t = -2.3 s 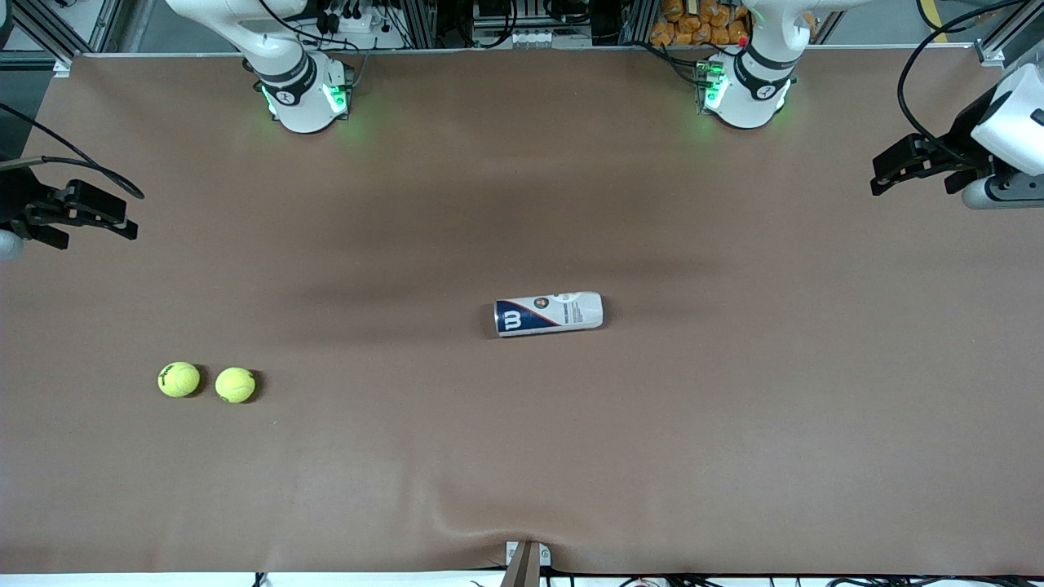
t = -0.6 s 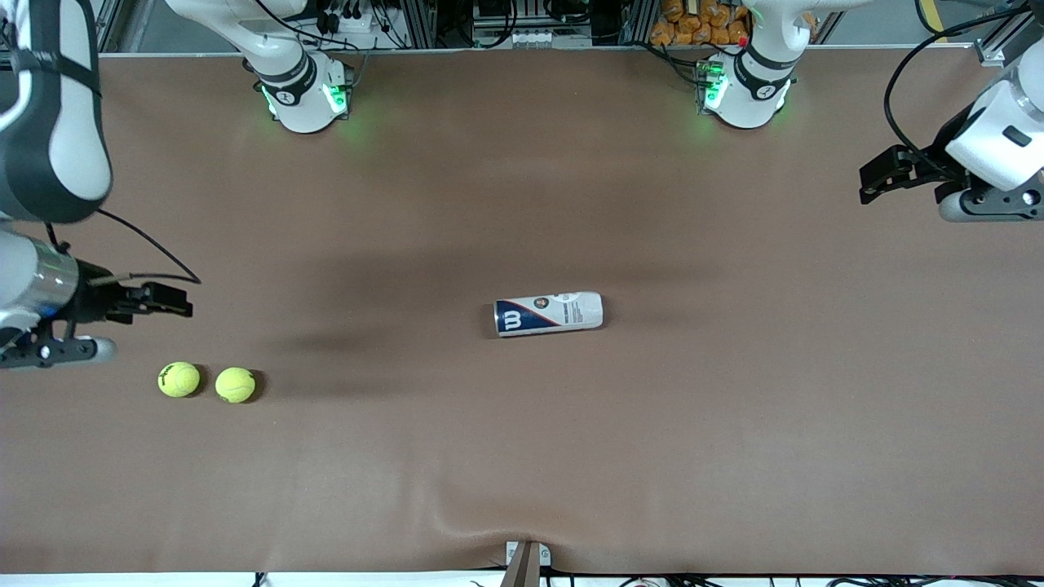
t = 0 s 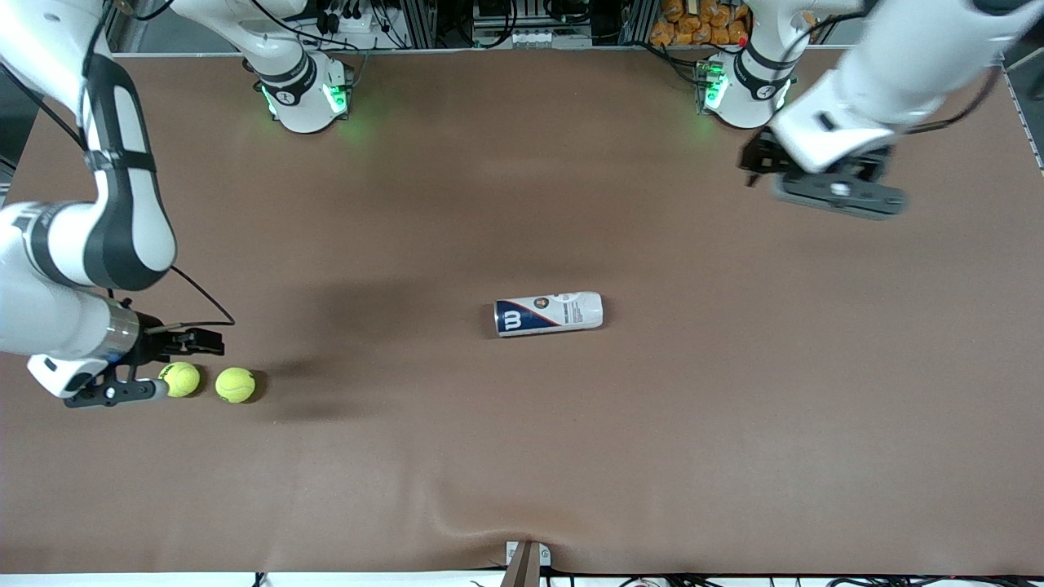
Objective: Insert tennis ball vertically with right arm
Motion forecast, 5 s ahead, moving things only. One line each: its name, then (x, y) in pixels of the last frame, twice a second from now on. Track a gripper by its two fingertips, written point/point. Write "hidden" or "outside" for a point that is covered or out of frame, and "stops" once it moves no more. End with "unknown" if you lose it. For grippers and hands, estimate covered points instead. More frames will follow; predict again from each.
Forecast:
yellow tennis ball: (235, 385) (235, 385) (235, 385) (235, 385) (235, 385) (236, 385) (238, 383) (233, 382) (233, 378) (234, 375) (248, 366)
robot's left gripper: (752, 182)/(818, 195) (649, 183)/(703, 208) (580, 203)/(623, 234) (554, 223)/(585, 261) (515, 242)/(537, 284) (510, 266)/(528, 307) (508, 279)/(516, 320) (509, 290)/(513, 330) stops
robot's right gripper: (169, 357)/(220, 350) (190, 375)/(237, 368) (201, 388)/(246, 381) (214, 388)/(257, 381) (216, 389)/(258, 382) (223, 389)/(254, 383) (226, 386)/(256, 381) (220, 386)/(251, 379) (217, 382)/(249, 374) (220, 382)/(253, 374) (236, 370)/(270, 363)

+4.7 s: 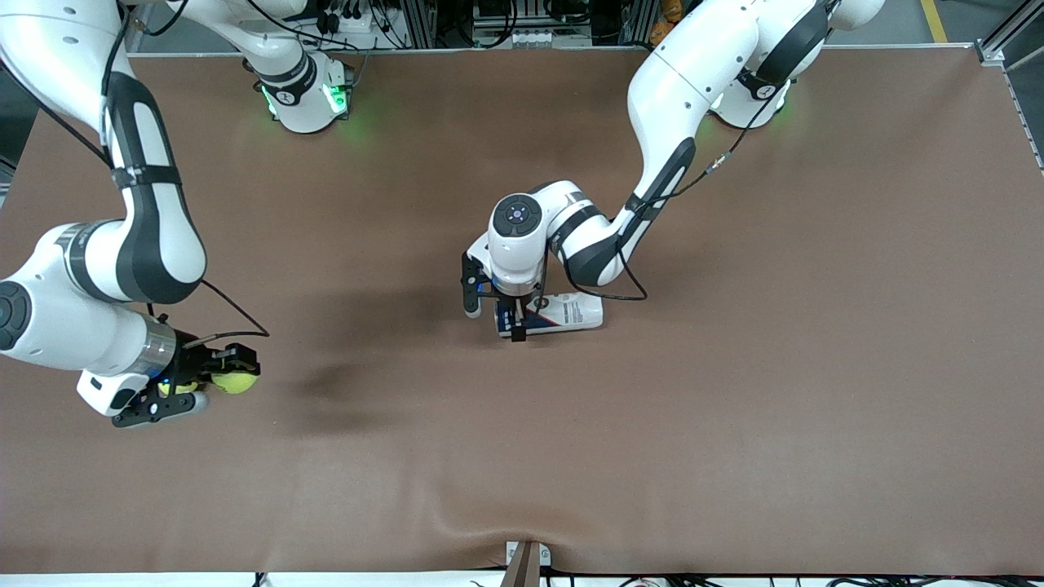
white and blue tennis ball can: (548, 313) (548, 313) (548, 313) (548, 313) (548, 313) (543, 311) (533, 306) (523, 300) (491, 277) (457, 249) (429, 230)
yellow tennis ball: (235, 373) (261, 359) (287, 345) (315, 331) (349, 317) (366, 310) (363, 312) (361, 313) (331, 324) (308, 333) (310, 331)
robot's left gripper: (512, 295)/(516, 334) (513, 295)/(516, 334) (514, 299)/(517, 337) (512, 298)/(515, 336) (513, 301)/(515, 336) (511, 304)/(513, 334) (496, 306)/(501, 337) (479, 300)/(491, 331) (452, 287)/(468, 316) (415, 260)/(437, 282) (390, 241)/(418, 257)
robot's right gripper: (224, 378)/(256, 370) (249, 362)/(283, 356) (288, 341)/(322, 337) (303, 333)/(337, 331) (336, 317)/(371, 317) (367, 305)/(399, 307) (375, 303)/(405, 306) (358, 313)/(386, 315) (315, 330)/(342, 329) (305, 335)/(331, 331) (305, 334)/(333, 330)

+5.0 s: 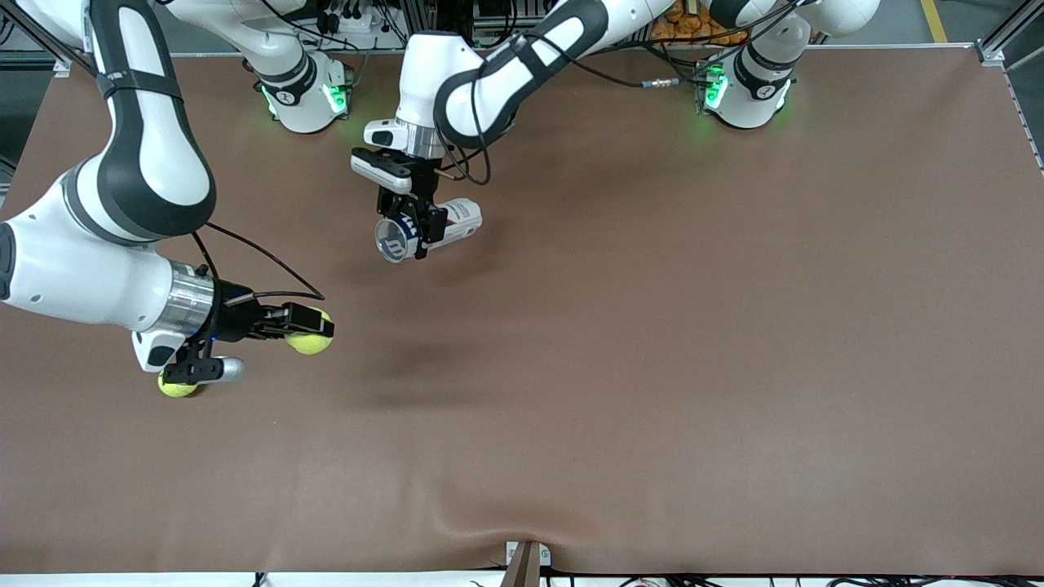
white and blue tennis ball can: (429, 230) (424, 235) (420, 238) (419, 246) (419, 247) (423, 251) (427, 253) stops
yellow tennis ball: (310, 331) (310, 331) (312, 331) (320, 328) (337, 316) (349, 286) (370, 260) (399, 245) (412, 240) (416, 238) (440, 271)
robot's left gripper: (391, 241)/(418, 257) (387, 246)/(418, 259) (386, 249)/(419, 259) (387, 256)/(421, 262) (386, 250)/(423, 254) (392, 254)/(430, 258) (400, 259)/(436, 263) stops
robot's right gripper: (305, 335)/(333, 330) (306, 334)/(334, 330) (306, 334)/(334, 330) (314, 331)/(342, 326) (325, 322)/(355, 318) (336, 296)/(368, 295) (364, 250)/(399, 249) (387, 241)/(420, 242) (395, 237)/(428, 238) stops

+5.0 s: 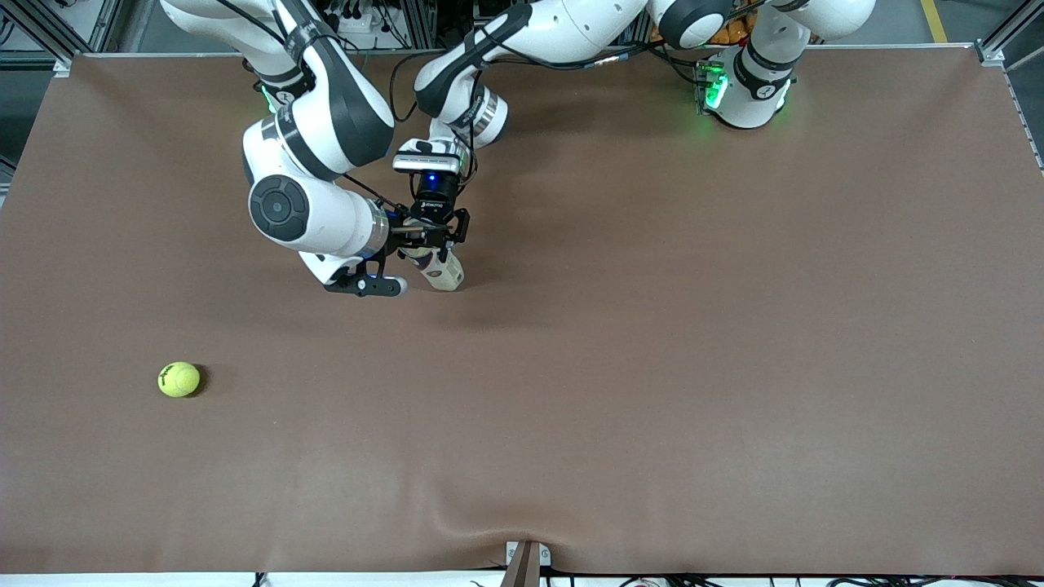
yellow tennis ball with black logo: (179, 380) (179, 380) (179, 380) (179, 380) (179, 380) (182, 380) (186, 380) (224, 349) (296, 288) (343, 267) (389, 246)
robot's right gripper: (388, 239)/(435, 241) (298, 282)/(350, 282) (171, 348)/(224, 336) (151, 389)/(200, 372) (142, 391)/(189, 375) (158, 388)/(199, 373) (167, 389)/(197, 377) (205, 360)/(234, 351) (280, 293)/(312, 291) (372, 238)/(406, 239) (383, 233)/(417, 234)

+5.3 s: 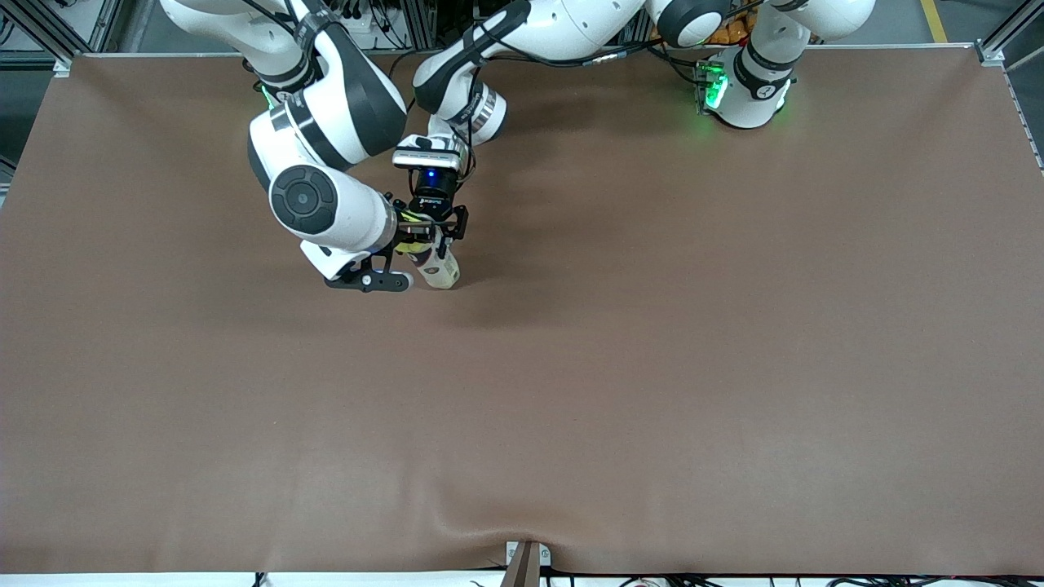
yellow tennis ball with black logo: (414, 235) (424, 246) (432, 254) stops
robot's left gripper: (401, 254)/(439, 258) (401, 254)/(439, 258) (400, 253)/(440, 258) (397, 250)/(442, 255) (404, 246)/(447, 251) (410, 246)/(452, 251) (419, 239)/(460, 243) (423, 216)/(464, 217) (411, 169)/(454, 168) (406, 142)/(452, 138) (420, 136)/(470, 129)
robot's right gripper: (388, 234)/(423, 236) (381, 234)/(430, 237) (346, 254)/(398, 260) (216, 293)/(274, 295) (92, 292)/(155, 291) (81, 280)/(144, 279) (67, 280)/(130, 279) stops

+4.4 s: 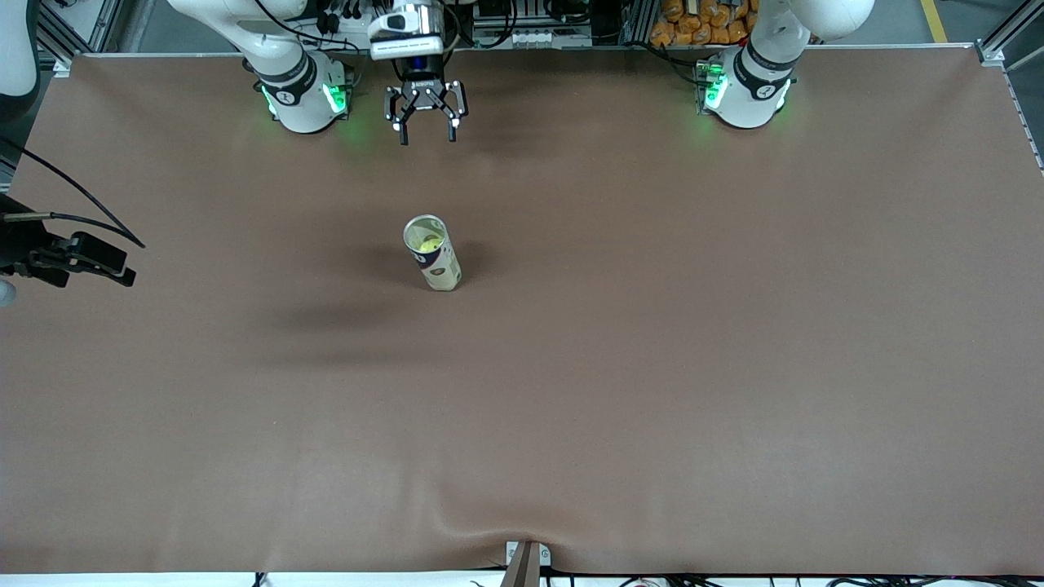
robot's left gripper: (406, 145)/(451, 142) (417, 141)/(466, 134) (433, 132)/(487, 125) (484, 161)/(544, 149) (585, 235)/(653, 222) (722, 290)/(792, 276) (822, 305)/(891, 290) (898, 288)/(967, 280) (911, 230)/(985, 229) (892, 168)/(964, 169) (888, 145)/(960, 146)

